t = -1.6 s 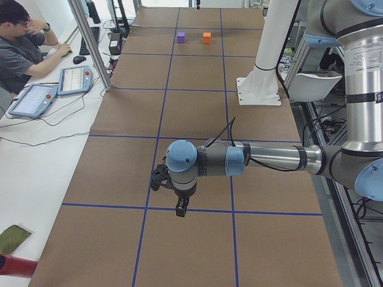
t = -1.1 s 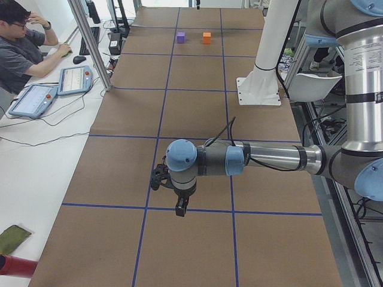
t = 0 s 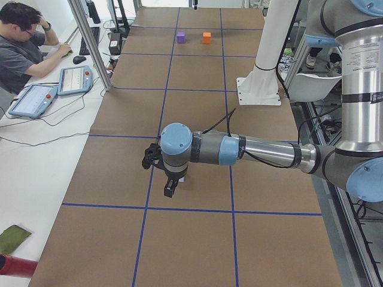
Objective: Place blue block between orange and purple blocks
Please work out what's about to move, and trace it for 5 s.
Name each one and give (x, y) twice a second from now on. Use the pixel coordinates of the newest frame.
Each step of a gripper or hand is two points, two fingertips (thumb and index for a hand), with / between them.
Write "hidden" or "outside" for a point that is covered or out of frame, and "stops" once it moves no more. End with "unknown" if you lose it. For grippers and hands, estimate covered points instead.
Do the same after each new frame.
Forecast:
light blue block: (178, 174) (178, 174) (178, 174) (178, 173) (177, 173) (178, 163) (180, 136) (182, 109) (184, 89) stops
hand, bare wrist on the left: (67, 46)/(72, 50) (67, 46)/(72, 50) (67, 46)/(71, 50) (58, 41)/(61, 42) (49, 35)/(51, 34) (43, 32)/(43, 29) (41, 35)/(40, 31) (39, 37)/(37, 33) (36, 38)/(34, 35) (33, 38)/(32, 34) (30, 38)/(30, 34)
hand, with wristwatch on the right: (37, 22)/(34, 17) (36, 17)/(32, 12) (34, 14)/(30, 8) (38, 22)/(35, 16) (41, 30)/(40, 24) (45, 36)/(45, 31) (49, 38)/(50, 33) (54, 40)/(56, 35) (58, 41)/(59, 37) stops
robot's left gripper: (171, 190)/(180, 170) (175, 184)/(182, 166) (174, 184)/(179, 167) (176, 180)/(181, 164) (179, 181)/(183, 166) (177, 175)/(180, 166) (169, 150)/(171, 142) (180, 109)/(181, 103) (188, 90)/(188, 85) (188, 92)/(189, 86) (184, 89)/(186, 79)

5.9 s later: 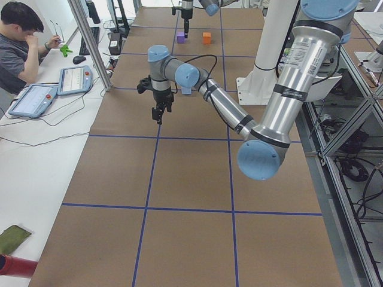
light blue block: (186, 87) (186, 87) (186, 87) (186, 87) (185, 86) (183, 82) (183, 69) (185, 48) (187, 34) (190, 35) (192, 36)
robot's left gripper: (156, 139)/(167, 126) (155, 194)/(163, 173) (159, 211)/(165, 188) (166, 216)/(171, 193) (168, 218)/(174, 195) (173, 223)/(179, 199) stops
robot's right gripper: (186, 46)/(186, 42) (187, 64)/(187, 57) (188, 80)/(188, 72) (187, 89)/(187, 80) (188, 92)/(188, 83) (187, 90)/(187, 85) (183, 71)/(183, 66) (184, 46)/(183, 42) (189, 36)/(189, 32) (192, 38)/(192, 36) (193, 39)/(194, 36)

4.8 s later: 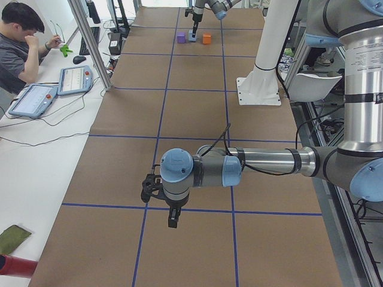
hand, bare wrist on the left: (28, 39)/(27, 36) (30, 39)/(29, 36) (32, 40)/(31, 37) (33, 41)/(33, 37) stops
robot's right gripper: (193, 39)/(194, 36) (194, 40)/(194, 37) (194, 40)/(195, 35) (193, 26)/(192, 20) (195, 12)/(193, 6) (197, 8)/(196, 4) stops

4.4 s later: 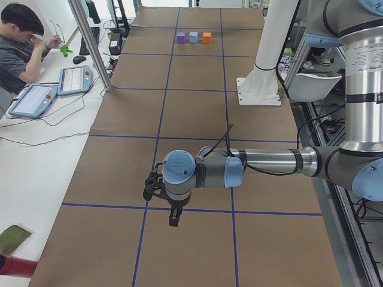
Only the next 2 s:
hand, bare wrist on the left: (34, 39)/(33, 36) (34, 40)/(33, 36) (48, 43)/(51, 40) (50, 40)/(53, 38) (48, 38)/(51, 36)

